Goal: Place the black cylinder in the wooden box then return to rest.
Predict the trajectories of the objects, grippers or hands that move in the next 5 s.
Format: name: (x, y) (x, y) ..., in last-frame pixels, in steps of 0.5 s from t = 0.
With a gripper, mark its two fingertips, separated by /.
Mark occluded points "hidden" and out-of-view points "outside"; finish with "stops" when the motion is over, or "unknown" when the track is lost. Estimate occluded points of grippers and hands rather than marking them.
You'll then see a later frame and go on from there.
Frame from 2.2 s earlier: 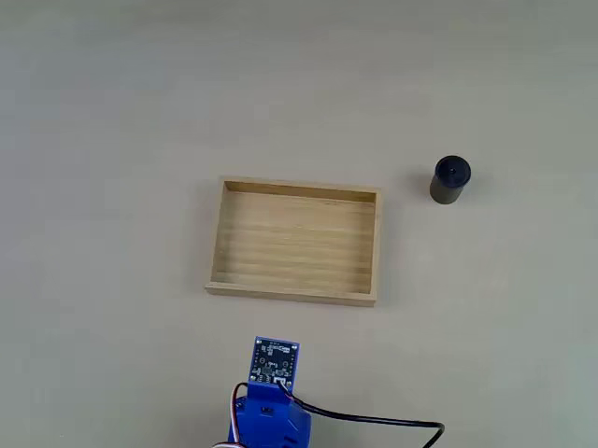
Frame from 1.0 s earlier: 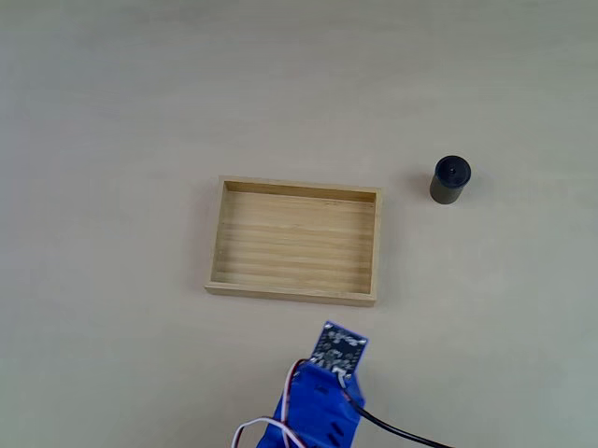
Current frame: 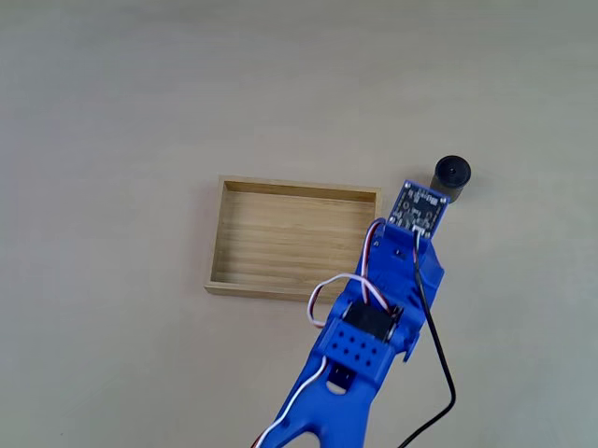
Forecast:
blue robot gripper: (400, 214)/(430, 227) (407, 201)/(445, 216) (414, 188)/(460, 205) (421, 175)/(475, 194) (422, 167)/(474, 185) (422, 158)/(473, 177) (421, 155)/(471, 174) (430, 160)/(471, 174) (435, 163)/(471, 175) (444, 149)/(480, 161) (408, 147)/(446, 157)

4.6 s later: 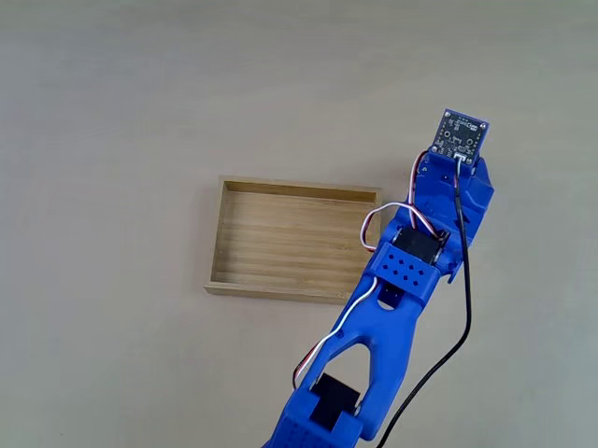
black cylinder: hidden hidden (306, 201) (298, 207) (295, 216) (296, 221) (297, 224) (297, 228) (295, 232) stops
blue robot gripper: (446, 146)/(482, 158) (399, 147)/(437, 157) (320, 177)/(361, 181) (281, 197)/(321, 197) (277, 206)/(316, 206) (279, 211)/(317, 211) (280, 213)/(318, 213) (280, 217)/(317, 217) (278, 223)/(316, 223) (276, 223)/(317, 223) (267, 232)/(315, 233)

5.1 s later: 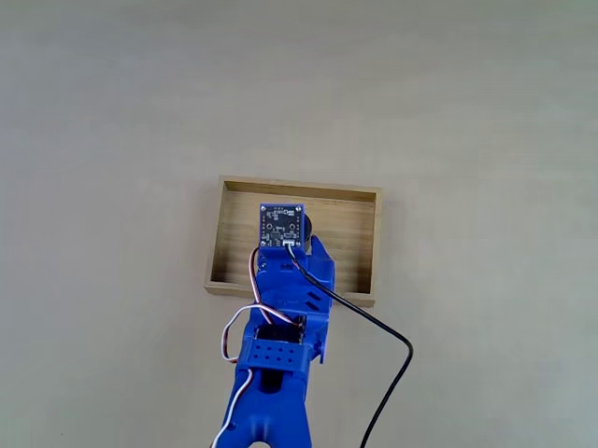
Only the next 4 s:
blue robot gripper: (264, 234)/(314, 235) (263, 233)/(320, 235) (259, 248)/(315, 252) (255, 262)/(310, 268) (255, 294)/(301, 302) (266, 342)/(291, 348) (275, 372)/(285, 374) (277, 385)/(286, 387) (281, 385)/(290, 387)

